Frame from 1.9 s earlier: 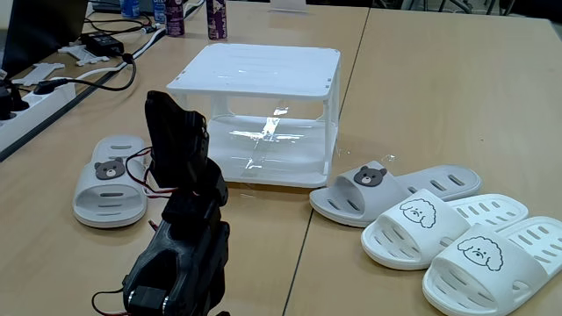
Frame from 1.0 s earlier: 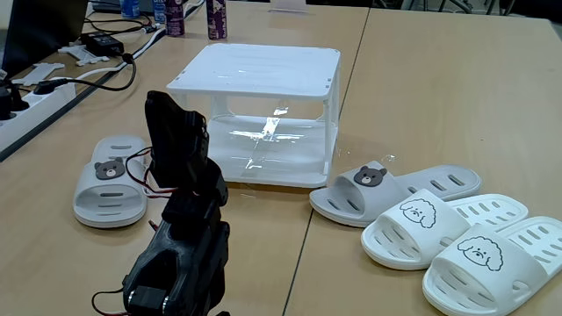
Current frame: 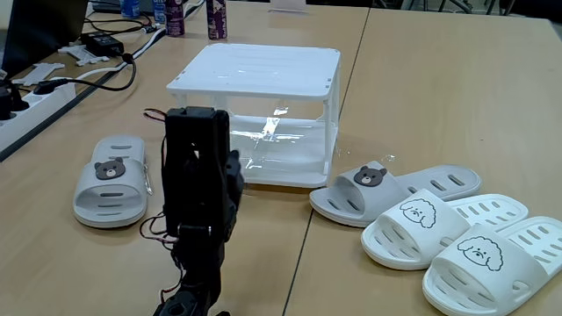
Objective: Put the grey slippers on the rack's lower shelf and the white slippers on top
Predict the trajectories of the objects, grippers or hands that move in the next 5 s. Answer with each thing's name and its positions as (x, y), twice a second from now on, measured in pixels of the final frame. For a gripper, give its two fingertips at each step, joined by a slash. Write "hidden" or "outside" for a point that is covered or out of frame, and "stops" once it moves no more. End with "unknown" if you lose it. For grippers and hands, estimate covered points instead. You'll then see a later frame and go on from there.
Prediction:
grey bear slipper: (112, 182) (112, 182) (112, 182) (112, 182) (117, 173) (122, 163) (162, 160) (225, 160) (253, 156) (228, 147) (217, 143)
gripper: (239, 153)/(239, 153) (129, 171)/(129, 171) (89, 160)/(89, 181) (98, 162)/(97, 186) (111, 151)/(109, 167) (119, 118)/(119, 119) (193, 142)/(192, 143) (219, 133)/(219, 134) (227, 125)/(227, 126) (205, 110)/(205, 110) (217, 99)/(216, 101)

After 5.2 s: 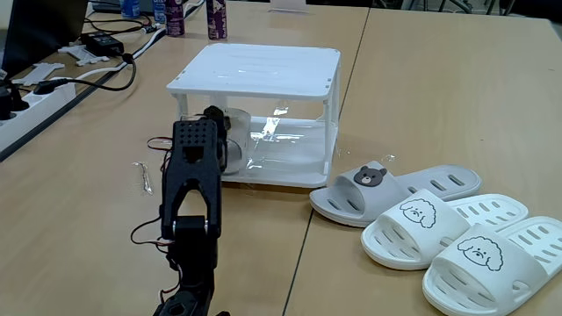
grey bear slipper: (393, 194) (393, 194) (393, 194) (393, 194) (393, 194) (393, 193) (401, 175) (385, 154) (309, 157) (263, 169) (262, 158)
gripper: (214, 108)/(210, 126) (209, 126)/(205, 147) (240, 165)/(240, 165) (317, 166)/(317, 166) (358, 155)/(353, 173) (381, 162)/(376, 181) (390, 153)/(389, 154) (371, 106)/(371, 107) (281, 123)/(281, 124) (243, 147)/(243, 148) (237, 138)/(237, 139)

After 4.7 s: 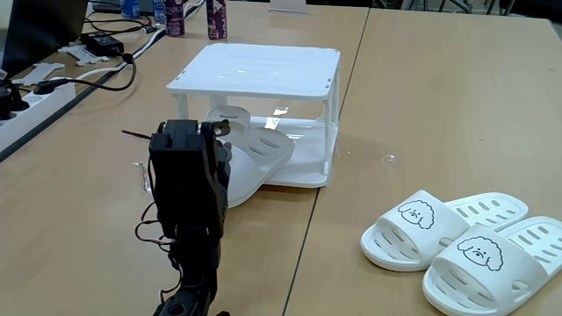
grey bear slipper: (245, 167) (274, 152) (290, 146) (300, 142) (290, 149) stops
white dog slipper: (442, 229) (442, 229) (442, 229) (442, 229) (442, 229) (442, 229) (442, 229) (442, 229) (452, 224) (464, 137) (407, 18)
gripper: (221, 144)/(221, 145) (252, 127)/(252, 128) (289, 109)/(288, 110) (289, 118)/(285, 137) (302, 130)/(297, 151) (268, 129)/(268, 130) (360, 211)/(357, 217) (398, 197)/(393, 218) (449, 195)/(443, 217) (477, 141)/(477, 141) outside

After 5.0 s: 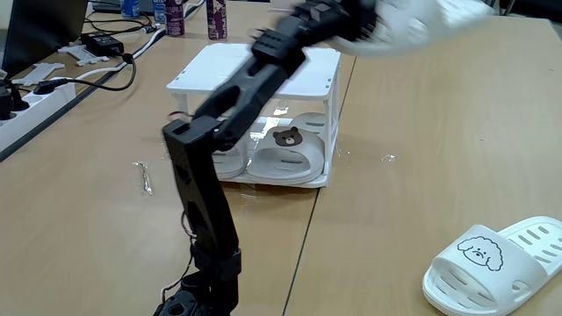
white dog slipper: (407, 18) (198, 2) (212, 36) (220, 58) stops
white dog slipper: (498, 266) (498, 266) (498, 266) (498, 266) (498, 266) (498, 266) (498, 266) (498, 266) (498, 266) (509, 262) (520, 218)
gripper: outside outside outside (230, 34)/(228, 48) (228, 29)/(224, 51) outside/(226, 11) (308, 101)/(308, 104) (384, 232)/(383, 235) (462, 245)/(456, 263) (515, 242)/(510, 265) (541, 209)/(540, 210)

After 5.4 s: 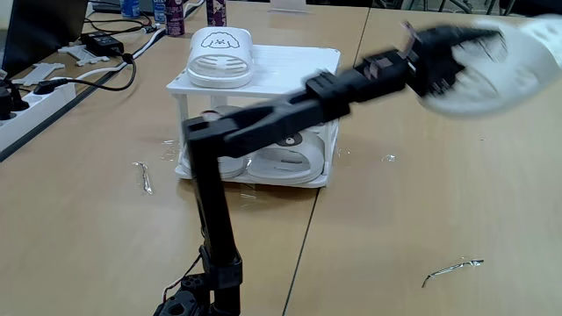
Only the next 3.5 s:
white dog slipper: (499, 63) (301, 31) (276, 28) (287, 49) (295, 61) stops
gripper: (496, 31)/(496, 32) outside outside (299, 27)/(298, 28) (305, 37)/(301, 55) (291, 47)/(287, 62) outside (169, 64)/(169, 64)

